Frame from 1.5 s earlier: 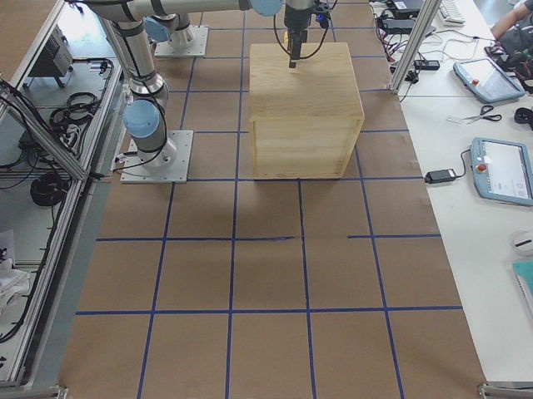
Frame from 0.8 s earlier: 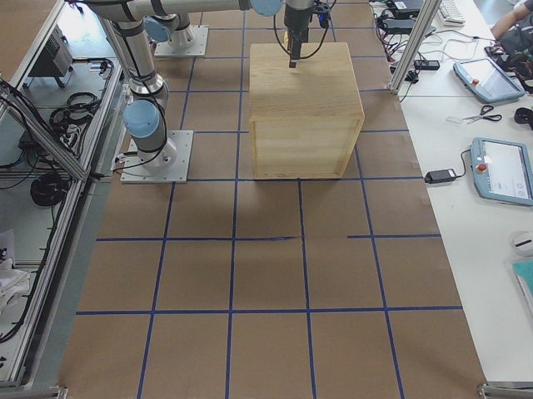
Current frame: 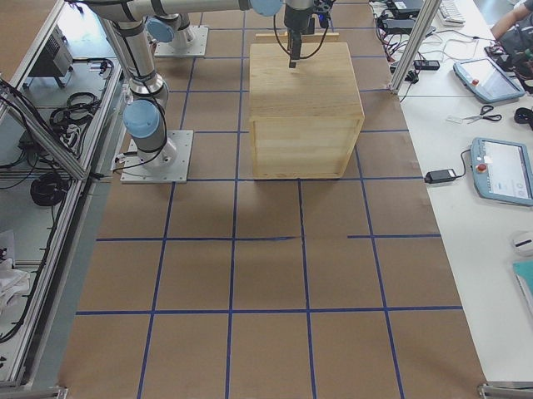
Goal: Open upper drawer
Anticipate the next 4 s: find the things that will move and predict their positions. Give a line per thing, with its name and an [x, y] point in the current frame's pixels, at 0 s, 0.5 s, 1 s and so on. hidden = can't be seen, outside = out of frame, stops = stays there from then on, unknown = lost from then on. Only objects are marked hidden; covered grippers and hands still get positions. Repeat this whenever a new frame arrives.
wooden upper drawer: [298, 55] [298, 47] [297, 40] [297, 35] stops

